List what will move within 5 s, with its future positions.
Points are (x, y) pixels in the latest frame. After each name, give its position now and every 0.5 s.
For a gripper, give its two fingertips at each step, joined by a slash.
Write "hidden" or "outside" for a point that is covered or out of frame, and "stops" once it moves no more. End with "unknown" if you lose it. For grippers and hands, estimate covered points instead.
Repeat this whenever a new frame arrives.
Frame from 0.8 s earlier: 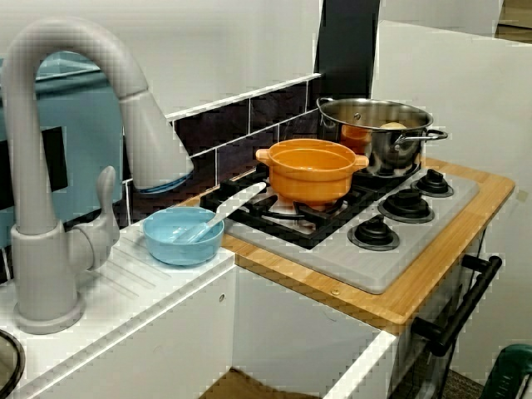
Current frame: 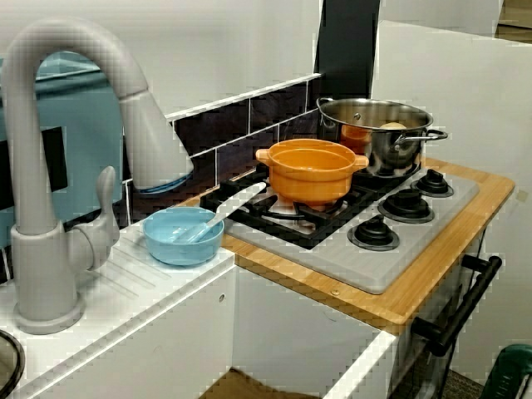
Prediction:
black two-finger gripper: outside outside outside outside outside (506, 27)/(527, 27) (464, 37)/(487, 35) (411, 50)/(437, 46) (376, 61)/(412, 56) (367, 69)/(425, 66) (362, 80)/(425, 82)

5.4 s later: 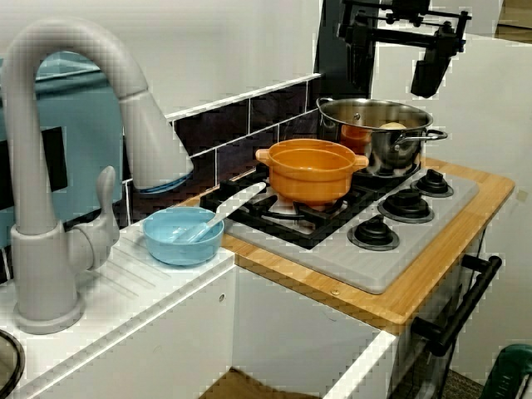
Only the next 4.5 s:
black two-finger gripper: (359, 89)/(422, 96) (331, 115)/(391, 118) (327, 126)/(387, 129) (330, 134)/(389, 138) (329, 141)/(387, 146) (326, 149)/(382, 154) (330, 157)/(384, 163) (333, 165)/(387, 172) (332, 168)/(386, 175) (331, 170)/(385, 175)

